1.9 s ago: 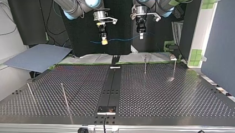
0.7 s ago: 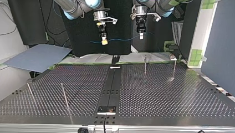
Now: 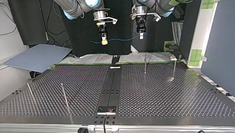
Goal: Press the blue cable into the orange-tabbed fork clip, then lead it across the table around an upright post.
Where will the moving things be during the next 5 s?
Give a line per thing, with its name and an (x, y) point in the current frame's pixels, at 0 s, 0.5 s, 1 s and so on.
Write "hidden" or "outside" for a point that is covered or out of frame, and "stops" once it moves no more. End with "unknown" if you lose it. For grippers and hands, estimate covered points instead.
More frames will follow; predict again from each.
robot's left gripper: (141, 38) (141, 38) (141, 38) (141, 38) (141, 38) (141, 38) (142, 38) (141, 35) (138, 37) (142, 39) (146, 41)
robot's right gripper: (105, 42) (105, 42) (105, 42) (105, 42) (105, 42) (108, 39) (108, 38) (108, 38) (107, 36) (104, 39) (109, 42)

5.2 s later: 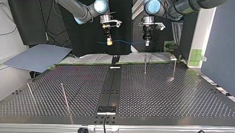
blue cable: (131, 43) (132, 47) (133, 50) (134, 51) (134, 52) (134, 52) (134, 52) (134, 53) stops
robot's left gripper: (147, 45) (150, 48) (150, 45) (150, 48) (151, 50) (151, 51) (151, 49) (152, 51) (151, 53) (151, 54) (151, 56)
robot's right gripper: (110, 43) (110, 46) (115, 50) (117, 50) (118, 53) (117, 54) (117, 55) (117, 55) stops

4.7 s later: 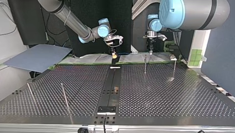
blue cable: (133, 54) (133, 55) (133, 58) (133, 59) (133, 61) (132, 61) stops
robot's left gripper: (151, 54) (152, 57) (152, 61) (154, 65) (155, 67) (155, 67) (155, 65) (153, 58) (151, 55) (148, 51) (147, 52)
robot's right gripper: (115, 56) (115, 56) (113, 59) (111, 63) stops

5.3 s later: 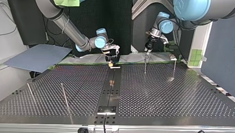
robot's left gripper: (147, 52) (146, 51) (143, 48) (139, 51) (133, 55) (131, 54) (134, 56) (137, 59) (138, 60) stops

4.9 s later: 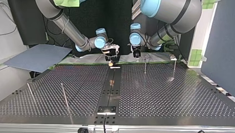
blue cable: (131, 62) (131, 62) (131, 62) (131, 62) (130, 64) (128, 66) (126, 69) (123, 73) (121, 78) (119, 83) (115, 86)
robot's left gripper: (137, 60) (137, 62) (136, 62) (137, 63) (135, 64) (135, 66) (133, 69) (133, 72) (133, 77) (133, 82) (132, 88)
robot's right gripper: (111, 63) (111, 63) (111, 63) (111, 63) (110, 64) (110, 68) (109, 73) (107, 77) (105, 83) (102, 86) (99, 90)

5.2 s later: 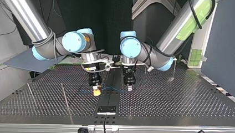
blue cable: (113, 88) (107, 92) (98, 94) (88, 97) (79, 99) (73, 98) (67, 98) (62, 97) (59, 96) (59, 94) (59, 93)
robot's left gripper: (130, 90) (126, 96) (118, 100) (115, 102) (105, 102) (96, 106) (87, 99) (83, 99) (81, 99) (83, 95) (87, 92)
robot's right gripper: (98, 91) (90, 95) (79, 98) (68, 100) (59, 100) (53, 99) (42, 100) (35, 99) (33, 97) (34, 95) (35, 93)

